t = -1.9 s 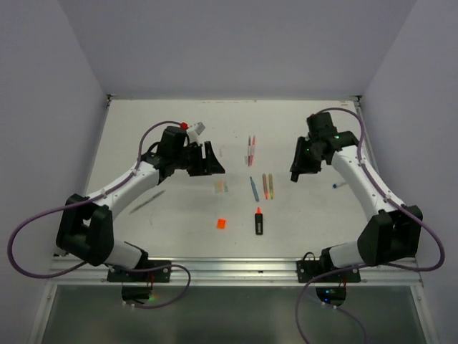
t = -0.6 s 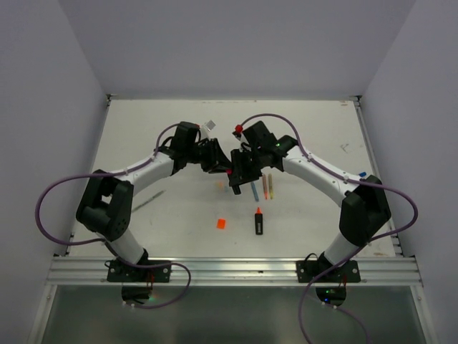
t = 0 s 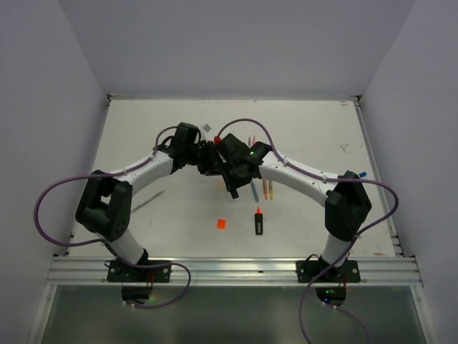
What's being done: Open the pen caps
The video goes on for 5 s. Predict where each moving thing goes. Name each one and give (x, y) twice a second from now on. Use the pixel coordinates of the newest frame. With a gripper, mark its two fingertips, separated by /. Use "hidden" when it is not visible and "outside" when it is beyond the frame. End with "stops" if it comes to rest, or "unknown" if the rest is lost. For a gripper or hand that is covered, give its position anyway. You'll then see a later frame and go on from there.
black highlighter with pink tip: (231, 186) (228, 189) (223, 185) (222, 181) (225, 181) (225, 182) (223, 181) (225, 180) (235, 195) (264, 211) (271, 215)
pink highlighter cap: hidden (224, 176) (220, 172) (218, 168) hidden (220, 170) (217, 169) (216, 166) (206, 156) (207, 203) (208, 216)
robot's left gripper: (228, 171)/(230, 170) (226, 171)/(227, 170) (219, 163)/(220, 162) (220, 165)/(221, 163) (221, 165)/(222, 163) (224, 168)/(225, 167) (220, 163)/(220, 162) (218, 162)/(219, 161) (208, 149)/(209, 148) (210, 202)/(211, 201) (210, 212)/(212, 212)
robot's right gripper: (229, 189)/(235, 186) (225, 190)/(230, 190) (229, 203)/(230, 203) (218, 184)/(230, 181) (220, 187)/(225, 186) (221, 192)/(225, 191) (215, 190)/(218, 190) (222, 187)/(226, 185) (230, 203)/(234, 201) (259, 221)/(264, 221) (268, 224)/(273, 225)

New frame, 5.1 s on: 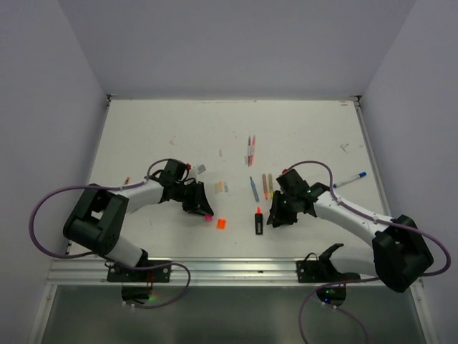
white marker with blue end: (348, 181) (348, 181) (348, 181) (348, 181) (348, 180) (348, 179) (306, 169) (253, 164) (225, 173) (222, 172) (219, 174)
blue marker cap: (362, 174) (362, 174) (362, 174) hidden hidden (361, 173) hidden (249, 148) (216, 158) (214, 158) (213, 158)
robot's left gripper: (211, 214)/(213, 213) (211, 220)/(214, 219) (210, 219)/(217, 218) (209, 208)/(219, 207) (211, 202)/(220, 201) (210, 198)/(220, 198) (212, 185)/(221, 185) (211, 160)/(218, 155) (214, 160)/(220, 154) (216, 159)/(219, 156) (218, 157)/(219, 156)
robot's right gripper: (268, 223)/(273, 224) (266, 224)/(271, 225) (264, 223)/(276, 226) (313, 169)/(328, 179) (334, 178)/(346, 188) (335, 179)/(343, 185) (330, 179)/(333, 181) (244, 179)/(247, 179) (227, 180)/(229, 180) (224, 180)/(226, 180) (216, 178)/(222, 178)

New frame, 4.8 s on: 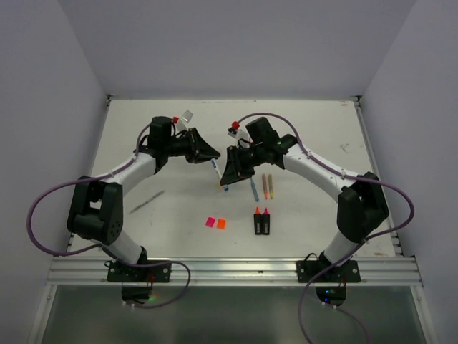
white marker with blue end: (220, 174) (218, 175) (224, 169) (223, 167) (241, 142) (266, 152) (264, 146) stops
blue marker cap: (213, 158) hidden hidden (213, 137) (211, 140) (213, 156) (213, 160) stops
robot's left gripper: (218, 156)/(219, 155) (219, 157)/(220, 155) (219, 151)/(221, 150) (214, 144)/(215, 143) (211, 136)/(213, 135) (213, 156)/(215, 155) (213, 161)/(215, 159) (211, 157)/(216, 155) (199, 152)/(208, 148) (160, 165)/(174, 162) (150, 183)/(164, 184)
robot's right gripper: (221, 183)/(224, 183) (210, 175)/(213, 175) (221, 167)/(223, 166) (215, 174)/(216, 174) (233, 141)/(235, 142) (266, 152)/(269, 152) (262, 147)/(265, 147) (261, 146)/(264, 146) (257, 146)/(267, 146) (257, 149)/(268, 149) (251, 160)/(262, 160)

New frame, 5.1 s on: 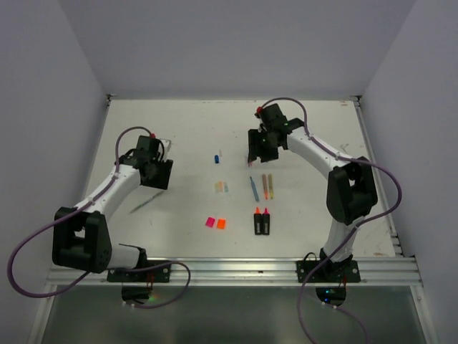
thin grey-green pen: (147, 201) (147, 201) (147, 202) (156, 185) (177, 154) (208, 142) (216, 141) (217, 140) (218, 146) stops
clear pen cap: (161, 193) hidden hidden hidden (184, 140) (208, 124) (212, 122) (214, 120) (214, 127) stops
robot's left gripper: (151, 184)/(165, 186) (153, 189)/(164, 194) (146, 195)/(155, 199) (152, 196)/(152, 196) (181, 145)/(181, 145) (212, 136)/(212, 136) (215, 135)/(215, 134) (216, 133)/(217, 132) (216, 125)/(216, 124) (216, 125)/(216, 124) (217, 129)/(218, 128)
robot's right gripper: (249, 161)/(261, 161) (250, 162)/(262, 162) (251, 165)/(263, 165) (252, 166)/(264, 166) (243, 159)/(263, 159) (219, 154)/(232, 156) (213, 155)/(214, 155) (213, 155)/(213, 155) (214, 161)/(215, 161) (214, 164)/(215, 164) (213, 165)/(214, 165)

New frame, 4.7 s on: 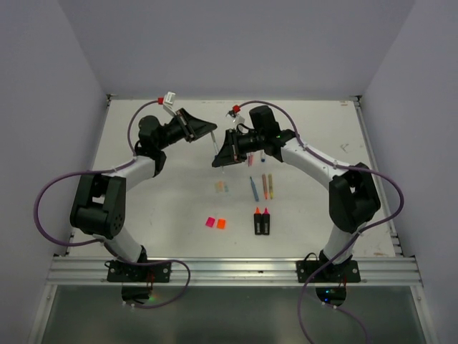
thin grey-green pen: (218, 149) (217, 146) (219, 149) (227, 159) (256, 135) (273, 135) (274, 143) (272, 145) stops
clear pen cap: (212, 130) (212, 128) (212, 132) (201, 127) (198, 133) (202, 154) (204, 163) stops
robot's left gripper: (215, 126)/(216, 125) (218, 128)/(218, 128) (216, 124)/(216, 123) (198, 116)/(198, 116) (201, 123)/(201, 123) (206, 158)/(206, 158) (205, 163)/(205, 163) (206, 160)/(208, 160) (204, 159)/(208, 159) (200, 153)/(204, 153) (151, 155)/(158, 152)
robot's right gripper: (213, 165)/(214, 165) (213, 165)/(213, 165) (220, 158)/(221, 158) (230, 178)/(231, 178) (247, 141)/(248, 141) (275, 149)/(277, 149) (273, 155)/(274, 155) (272, 153)/(274, 153) (269, 151)/(275, 152) (269, 147)/(277, 148) (262, 143)/(272, 142)

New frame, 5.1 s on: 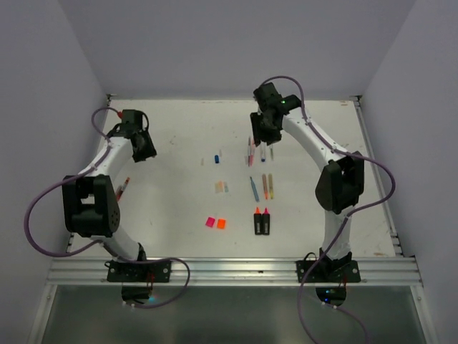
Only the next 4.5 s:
robot's left gripper: (146, 158)/(153, 156) (133, 165)/(139, 163) (124, 173)/(131, 173) (126, 174)/(132, 174) (126, 178)/(132, 179) (126, 179)/(131, 180) (127, 180)/(131, 180) stops
robot's right gripper: (258, 145)/(267, 144) (257, 168)/(267, 166) (248, 176)/(257, 173) stops

